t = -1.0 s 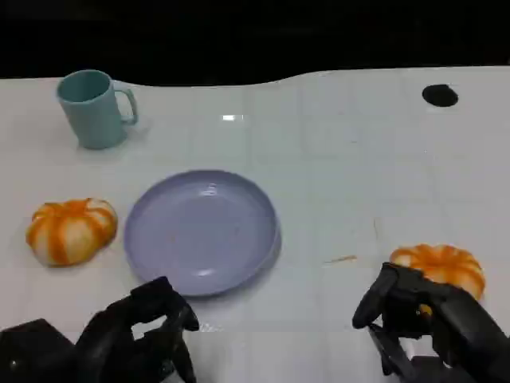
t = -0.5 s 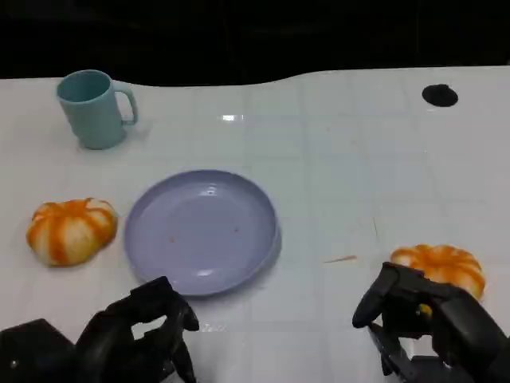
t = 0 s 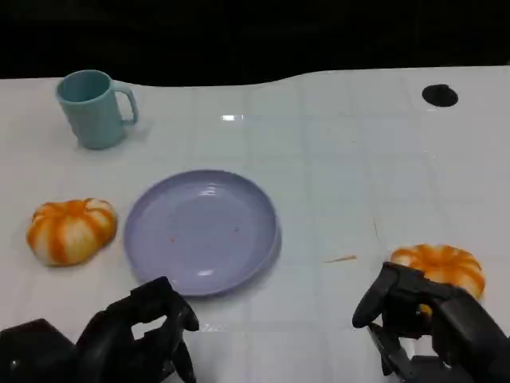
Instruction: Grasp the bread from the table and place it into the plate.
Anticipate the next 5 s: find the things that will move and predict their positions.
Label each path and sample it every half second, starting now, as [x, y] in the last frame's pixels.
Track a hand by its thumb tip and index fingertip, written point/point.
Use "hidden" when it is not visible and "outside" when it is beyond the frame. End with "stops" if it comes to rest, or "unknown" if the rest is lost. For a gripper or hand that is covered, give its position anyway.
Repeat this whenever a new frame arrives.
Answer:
orange striped bread bun: [437, 283] [437, 283] [437, 283] [437, 283] [437, 283] [437, 283] [437, 283] [435, 277] [436, 265] [428, 254] [400, 243]
right robot hand: [371, 326]/[356, 325] [373, 322]/[353, 314] [385, 337]/[356, 298] [409, 340]/[371, 286] [432, 344]/[385, 273] [451, 343]/[398, 261] [451, 331]/[401, 259] [445, 323]/[402, 256] [441, 303]/[405, 247] [430, 288]/[402, 244] [405, 280]/[377, 234]

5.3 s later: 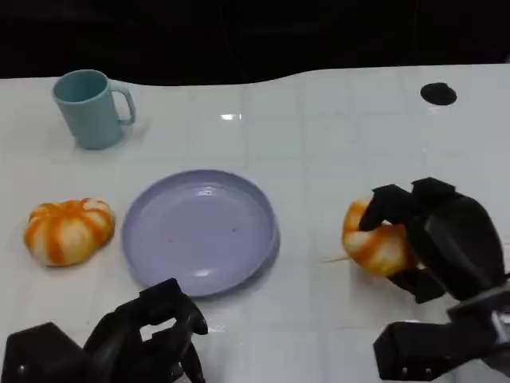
orange striped bread bun: [383, 237] [305, 213] [260, 202] [242, 219] [224, 236] [206, 253] stops
right robot hand: [390, 276]/[362, 227] [311, 252]/[283, 205] [266, 238]/[237, 193] [259, 236]/[224, 189] [252, 235]/[210, 185] [245, 234]/[197, 180] [274, 260]/[240, 229] [303, 285]/[282, 278] [347, 310]/[329, 309] [386, 331]/[368, 331] [390, 330]/[373, 330]

